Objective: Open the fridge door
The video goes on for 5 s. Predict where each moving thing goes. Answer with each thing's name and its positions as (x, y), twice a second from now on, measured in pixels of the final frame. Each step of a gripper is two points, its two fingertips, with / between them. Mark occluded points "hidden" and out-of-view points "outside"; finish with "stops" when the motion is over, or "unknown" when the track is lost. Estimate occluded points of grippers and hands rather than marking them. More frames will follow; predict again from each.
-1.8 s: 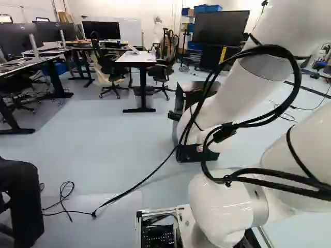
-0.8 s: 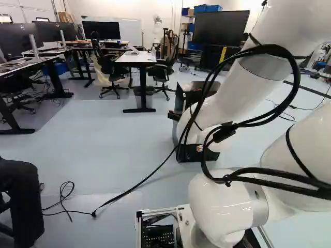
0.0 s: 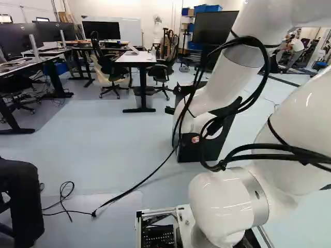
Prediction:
robot gripper: (184, 96)/(204, 94) (183, 95)/(201, 93) (182, 95)/(198, 92) (181, 95)/(195, 92) (181, 98)/(192, 94) (184, 105)/(192, 99) (192, 111)/(191, 103) (197, 114)/(189, 105) (195, 111)/(187, 104) (192, 109)/(184, 103) (189, 106)/(184, 101)

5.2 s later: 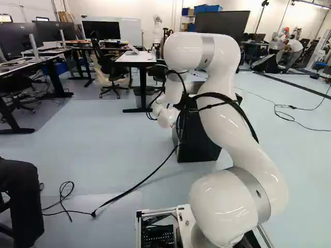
black mini fridge door: (205, 129) (205, 129) (205, 129) (206, 130) (209, 136) (213, 141) (217, 143) (226, 146) (230, 147) (235, 148) (239, 148)
black strap with cord: (108, 192) (108, 192) (108, 192) (108, 193) (111, 195) (112, 196) (114, 197) (116, 199) (117, 202) (119, 204) (121, 206)
robot gripper: (188, 105)/(184, 100) (189, 105)/(185, 100) (189, 106)/(186, 101) (194, 108)/(190, 102) (201, 110)/(197, 105) (208, 113)/(204, 107) (218, 117)/(214, 112) (235, 124)/(232, 117) (245, 128)/(242, 121) (255, 132)/(253, 125) (265, 137)/(263, 129)

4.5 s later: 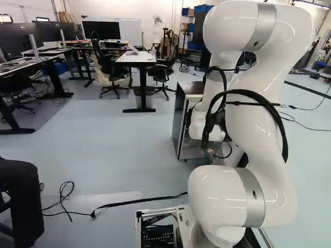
black mini fridge door: (235, 148) (239, 148) (244, 149) (249, 149) stops
black strap with cord: (119, 204) (121, 206) (122, 208) (125, 215) stops
robot gripper: (255, 132)/(253, 125) (265, 137)/(263, 129) (275, 143)/(274, 134) (285, 148)/(284, 139) (284, 147)/(284, 138) (285, 146)/(285, 137) (286, 147)/(287, 138) (284, 145)/(285, 136) (278, 141)/(279, 131) (269, 136)/(270, 126) (263, 133)/(262, 122)

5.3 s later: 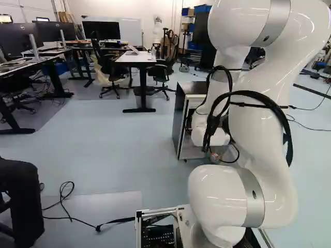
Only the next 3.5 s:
robot gripper: (262, 132)/(261, 121) (250, 122)/(244, 113) (236, 112)/(233, 106) (218, 104)/(225, 100) (199, 99)/(217, 98) (188, 98)/(210, 97) stops

